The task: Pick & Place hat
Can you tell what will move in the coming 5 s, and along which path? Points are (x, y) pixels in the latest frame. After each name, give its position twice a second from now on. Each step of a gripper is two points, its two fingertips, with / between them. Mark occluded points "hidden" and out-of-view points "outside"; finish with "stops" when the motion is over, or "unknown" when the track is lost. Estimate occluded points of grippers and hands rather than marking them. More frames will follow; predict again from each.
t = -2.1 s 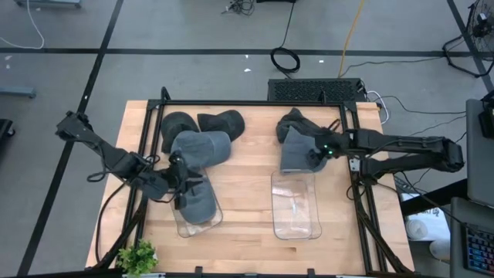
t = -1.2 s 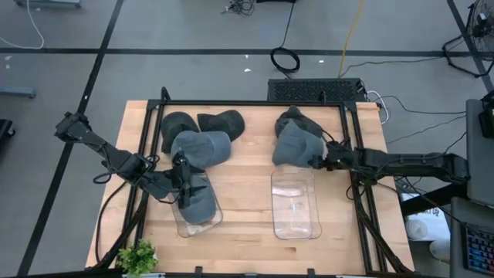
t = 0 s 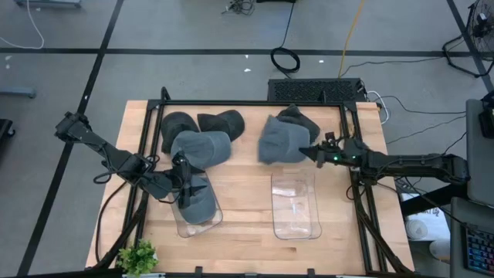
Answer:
gray baseball cap: (283, 141) (293, 115) (270, 111) (257, 116) (254, 117) (249, 117) (236, 120) (214, 136) (191, 170) (188, 194) (188, 201)
robot's left gripper: (206, 172)/(207, 186) (220, 170)/(222, 184) (250, 154)/(250, 165) (252, 140)/(251, 153) (249, 132)/(249, 146) (249, 131)/(250, 143) (250, 143)/(250, 144) (210, 154)/(210, 155) (184, 195)/(184, 195) (182, 213)/(182, 213) (183, 219)/(181, 222)
robot's right gripper: (299, 148)/(299, 148) (309, 133)/(309, 133) (286, 134)/(286, 134) (273, 139)/(273, 139) (275, 138)/(275, 138) (261, 137)/(261, 137) (259, 137)/(259, 135) (255, 152)/(256, 146) stops

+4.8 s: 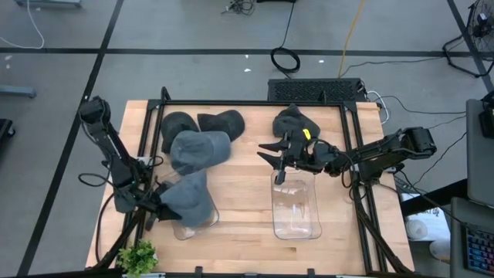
gray baseball cap: (188, 198) (188, 204) (186, 208) (185, 208) (184, 208) (184, 208) (185, 204) (189, 201) stops
robot's left gripper: (182, 218)/(181, 219) (182, 220)/(178, 227) (179, 223)/(173, 232) (174, 216)/(168, 226) (169, 190)/(162, 204) (179, 213)/(174, 224) (172, 214)/(172, 214) (178, 209)/(178, 209) (175, 202)/(175, 202) (189, 183)/(189, 184) (169, 201)/(169, 202)
robot's right gripper: (257, 151)/(258, 145) (257, 151)/(258, 146) (257, 151)/(258, 146) (257, 151)/(258, 146) (257, 153)/(258, 147) (257, 152)/(258, 147) (256, 153)/(258, 148) (256, 154)/(257, 148) (256, 154)/(257, 149) (256, 155)/(257, 150) (255, 161)/(256, 156)

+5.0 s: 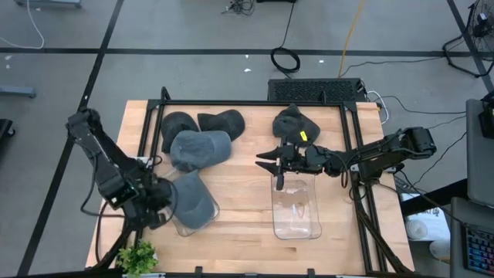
gray baseball cap: (189, 200) (189, 200) (199, 199) (210, 199) (219, 199) (225, 199) stops
gray baseball cap: (200, 151) (200, 151) (202, 149) (205, 148) (207, 148) (207, 148) (207, 148) (207, 148) (207, 148) (208, 148) (216, 147)
clear plastic bin: (186, 201) (186, 201) (197, 200) (209, 199) (219, 198) (226, 197) stops
robot's left gripper: (169, 201)/(169, 202) (152, 196)/(152, 196) (152, 189)/(152, 189) (173, 190)/(173, 190) (187, 174)/(187, 175) (204, 171)/(204, 171) (191, 157)/(198, 164) (175, 150)/(189, 154) (179, 151)/(193, 152) (183, 154)/(197, 155) (204, 154)/(213, 155)
robot's right gripper: (255, 161)/(256, 156) (255, 164)/(256, 159) (255, 164)/(256, 159) (255, 164)/(256, 159) (255, 164)/(256, 159) (255, 164)/(256, 159) (255, 164)/(256, 159) (255, 162)/(256, 157) (255, 172)/(255, 166) stops

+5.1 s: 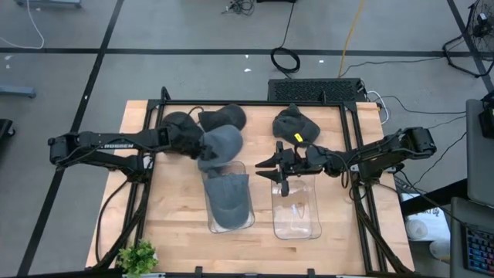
gray baseball cap: (218, 147) (213, 145) (198, 166) (211, 196) (218, 203) (223, 203) (224, 204) (227, 203) (227, 201) stops
robot's left gripper: (211, 155)/(217, 156) (214, 144)/(214, 144) (202, 162)/(202, 163) (211, 199)/(211, 200) (214, 214)/(214, 215) (223, 203)/(223, 203) (227, 205)/(226, 206) (234, 179)/(233, 184) (224, 166)/(225, 182) (216, 197)/(215, 199) (217, 206)/(217, 207)

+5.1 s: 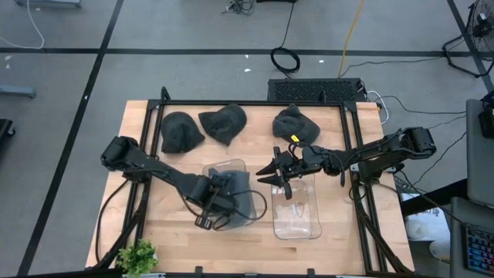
gray baseball cap: (230, 197) (226, 194) (216, 199) stops
gray baseball cap: (230, 199) (226, 196) (217, 201) stops
gray baseball cap: (229, 195) (228, 191) hidden hidden hidden (216, 197) stops
black baseball cap: (296, 126) (296, 126) (296, 126) (296, 126) (296, 126) (296, 126) (297, 126) (297, 126) (299, 127) (295, 147) (284, 185)
clear plastic bin: (229, 195) (224, 191) (213, 197) stops
robot's left gripper: (216, 203)/(216, 203) (213, 197)/(212, 198) (201, 194)/(201, 195) (209, 194)/(209, 194) (215, 156)/(215, 165) (211, 138)/(213, 154) stops
robot's right gripper: (257, 179)/(256, 174) (257, 179)/(256, 174) (257, 179)/(256, 174) (257, 179)/(256, 174) (260, 169)/(260, 164) (288, 125)/(295, 117) (292, 127)/(298, 119) (296, 128)/(300, 122) (295, 117)/(295, 117) (307, 143)/(307, 142) (291, 187)/(291, 187)

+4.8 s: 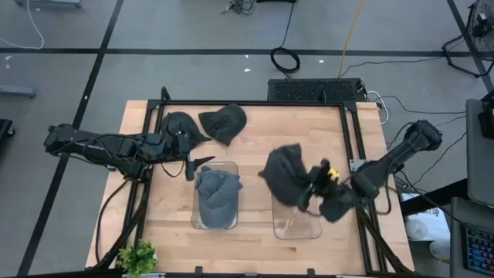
black baseball cap: (286, 175) (282, 202) (291, 198) (296, 199) (296, 201) stops
robot's right gripper: (291, 174)/(291, 174) (287, 199)/(287, 199) (296, 194)/(296, 194) (301, 197)/(301, 197) (299, 199)/(304, 196) (293, 193)/(299, 186) (278, 206)/(278, 205) (291, 206)/(291, 206) (295, 204)/(295, 204) (294, 202)/(294, 202) (291, 207)/(291, 207)

